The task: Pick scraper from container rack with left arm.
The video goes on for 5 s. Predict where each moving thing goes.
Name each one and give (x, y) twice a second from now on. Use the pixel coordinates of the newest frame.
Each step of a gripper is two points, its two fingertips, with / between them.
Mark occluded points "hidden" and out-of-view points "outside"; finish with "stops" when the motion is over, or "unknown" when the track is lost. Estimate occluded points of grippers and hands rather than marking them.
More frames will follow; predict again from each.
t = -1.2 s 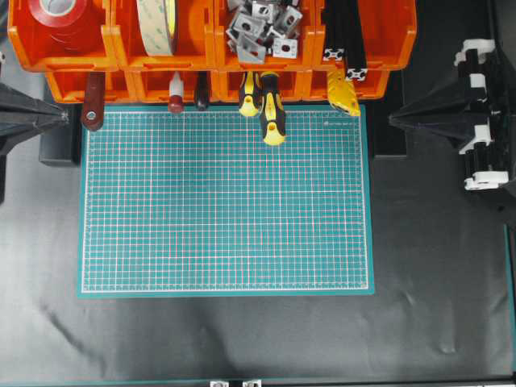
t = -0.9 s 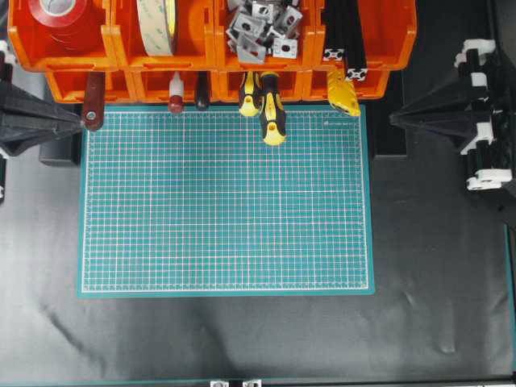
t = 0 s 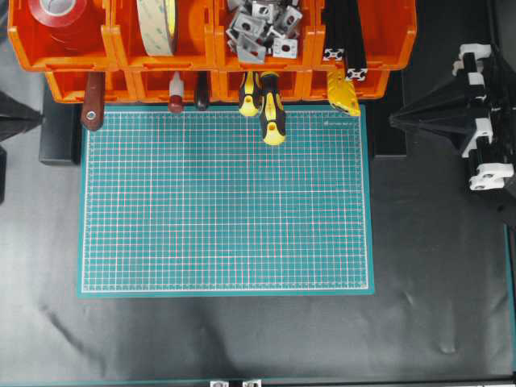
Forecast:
wooden-handled scraper: (96, 71) (96, 71) (96, 71) (96, 71) (96, 71) (95, 70) (91, 73) (111, 101) (170, 156) (228, 209) (237, 169)
robot's left gripper: (42, 110)/(41, 117) (59, 114)/(61, 120) (83, 145)/(84, 150) (84, 104)/(98, 162) (90, 78)/(102, 136) (96, 94)/(102, 122) (87, 94)/(93, 118) (51, 118)/(55, 137) (139, 258)/(135, 273) (209, 241)/(201, 252) (233, 188)/(225, 199)
robot's right gripper: (406, 108)/(405, 99) (405, 110)/(403, 101) (405, 111)/(404, 102) (405, 112)/(404, 103) (411, 114)/(409, 105) (412, 115)/(411, 106) (414, 114)/(413, 105) (416, 113)/(414, 104) (416, 113)/(414, 104) (424, 110)/(423, 101) (430, 110)/(428, 100)

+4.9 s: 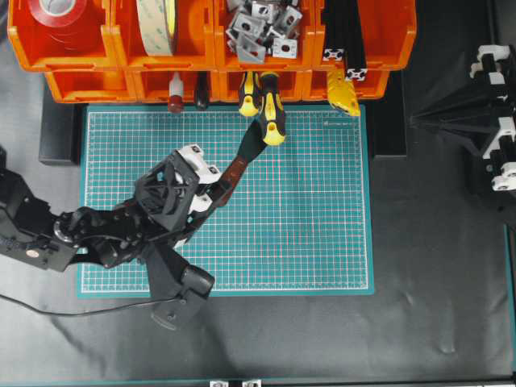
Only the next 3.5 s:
wooden-handled scraper: (237, 168) (236, 173) (239, 178) (233, 176) (222, 177) (212, 189) stops
robot's left gripper: (231, 187)/(223, 199) (234, 187)/(226, 199) (246, 177)/(227, 223) (201, 163)/(211, 221) (173, 174)/(201, 225) (148, 189)/(166, 243) (61, 136)/(52, 210) outside
robot's right gripper: (430, 108)/(428, 99) (429, 110)/(427, 101) (429, 110)/(427, 101) (428, 111)/(426, 102) (429, 109)/(428, 100) (430, 109)/(428, 100) (436, 106)/(434, 96) (443, 104)/(441, 94)

